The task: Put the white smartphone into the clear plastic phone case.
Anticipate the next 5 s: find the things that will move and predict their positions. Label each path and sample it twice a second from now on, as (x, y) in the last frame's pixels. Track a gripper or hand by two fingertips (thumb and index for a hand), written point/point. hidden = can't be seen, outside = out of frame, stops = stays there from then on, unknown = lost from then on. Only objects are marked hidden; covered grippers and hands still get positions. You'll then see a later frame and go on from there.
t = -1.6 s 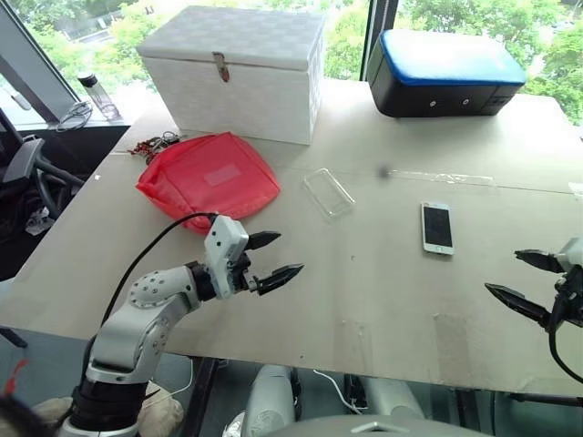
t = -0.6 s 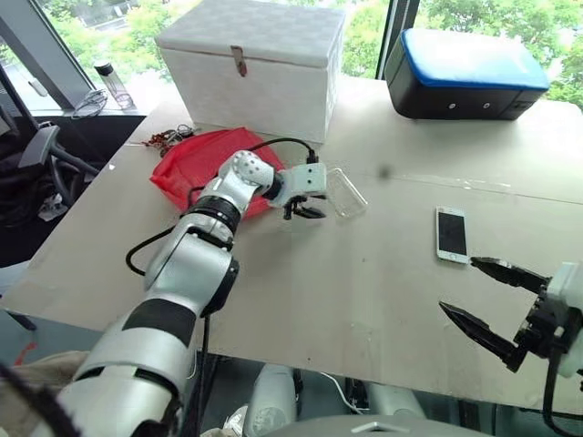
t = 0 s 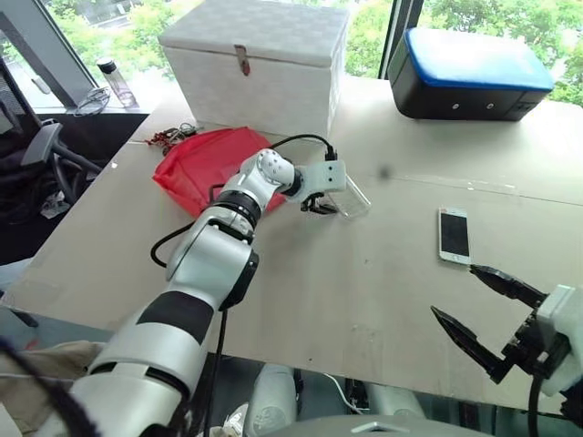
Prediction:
clear plastic phone case: (346, 193) (338, 199) (331, 205) (331, 209) (332, 210) (334, 211) (339, 217) (343, 227) (362, 249) (370, 254) (378, 259)
left gripper: (339, 211)/(334, 191) (343, 213)/(339, 199) (349, 214)/(344, 204) (361, 217)/(354, 198) (351, 218)/(347, 206) (350, 225)/(349, 220) (355, 231)/(353, 227) (358, 240)/(356, 236) (370, 259)/(366, 252) (356, 235)/(343, 219) (342, 211)/(320, 186)
right gripper: (430, 306)/(468, 266) (423, 300)/(462, 262) (416, 295)/(456, 258) (410, 288)/(450, 252) (415, 290)/(453, 252) (433, 234)/(469, 195) (446, 211)/(477, 171) (451, 235)/(476, 193) (458, 250)/(480, 211) (450, 245)/(465, 217) (442, 240)/(450, 223)

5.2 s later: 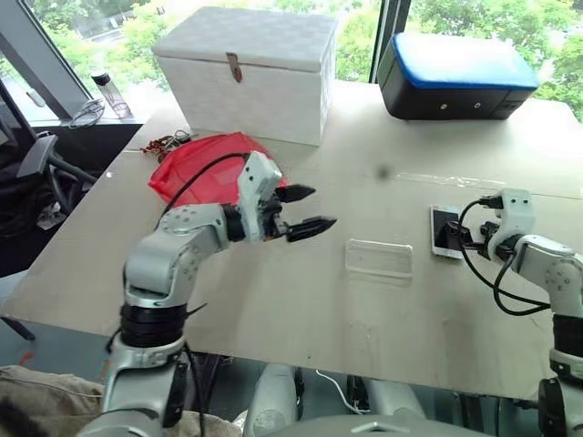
clear plastic phone case: (379, 259) (371, 258) (362, 258) (362, 258) (367, 260) (370, 261) (372, 261) (374, 262) (374, 263) (373, 264) (373, 268)
white smartphone: (446, 232) (435, 231) (424, 229) (419, 226) (400, 213) (375, 237) (386, 254) (391, 259) (390, 261) (389, 262) (387, 265)
left gripper: (337, 219)/(316, 189) (335, 227)/(316, 195) (332, 235)/(317, 200) (335, 233)/(319, 195) (330, 235)/(312, 197) (312, 263)/(295, 225) (304, 276)/(288, 236) (304, 276)/(287, 236) (312, 272)/(294, 231) (315, 271)/(296, 229) (317, 276)/(299, 234)
right gripper: (440, 239)/(446, 224) (425, 237)/(441, 226) (410, 236)/(435, 229) (407, 236)/(432, 226) (393, 229)/(410, 207) (376, 255)/(380, 222) (390, 272)/(388, 238) (398, 277)/(392, 243) (397, 278)/(391, 244) (390, 279)/(384, 245) (376, 274)/(374, 257)

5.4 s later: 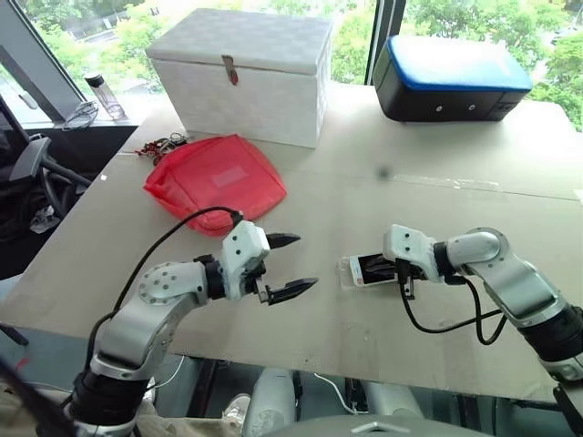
clear plastic phone case: (373, 271) (372, 271) (372, 271) (366, 271) (353, 270) (351, 265) (349, 254) (350, 245) (349, 248) stops
white smartphone: (385, 268) (385, 267) (381, 268) (370, 270) (358, 270) (354, 265) (350, 254) (351, 245) (350, 247) stops
left gripper: (319, 280)/(302, 238) (326, 281)/(316, 255) (338, 270)/(337, 267) (343, 267)/(342, 263) (324, 263)/(323, 260) (316, 258)/(316, 254) (317, 252)/(316, 249) (323, 243)/(321, 240) (342, 239)/(340, 236) (339, 247)/(338, 244) (337, 256)/(336, 252)
right gripper: (365, 270)/(365, 266) (389, 261)/(390, 257) (416, 259)/(417, 254) (405, 277)/(406, 273) (391, 283)/(392, 278) (387, 278)/(387, 273) (381, 262)/(382, 257) (381, 245)/(382, 241) (384, 236)/(385, 232) (376, 241)/(377, 237) (367, 246)/(368, 241)

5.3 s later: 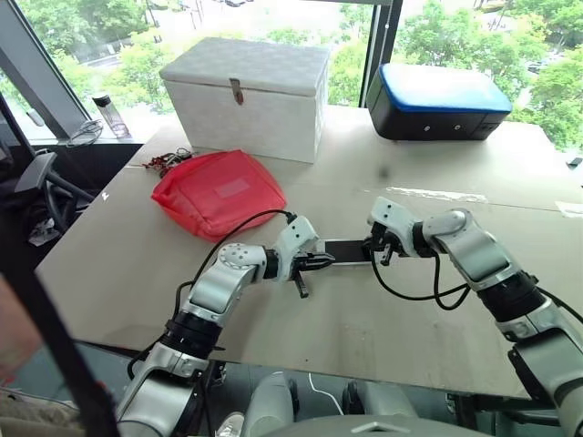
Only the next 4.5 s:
clear plastic phone case: (348, 252) (350, 254) (356, 258) (357, 259) (355, 258) (358, 256) (358, 255) stops
white smartphone: (348, 251) (350, 253) (356, 257) (357, 259) (355, 257) (358, 256) (358, 254) stops
left gripper: (336, 260)/(334, 257) (336, 261)/(334, 258) (339, 259)/(337, 256) (342, 258)/(340, 254) (350, 248)/(348, 244) (349, 247)/(347, 243) (348, 252)/(346, 248) (336, 262)/(331, 254) (311, 278)/(296, 261) (285, 295)/(261, 268)
right gripper: (362, 249)/(363, 244) (358, 249)/(359, 244) (375, 246)/(376, 242) (377, 247)/(378, 243) (380, 237)/(381, 233) (383, 267)/(383, 263) (382, 265)/(383, 262) (392, 274)/(398, 265) (421, 293)/(439, 273) (449, 312)/(479, 280)
human hand: (9, 379)/(11, 364) (18, 381)/(22, 371) (33, 384)/(35, 371) outside outside outside outside outside outside outside

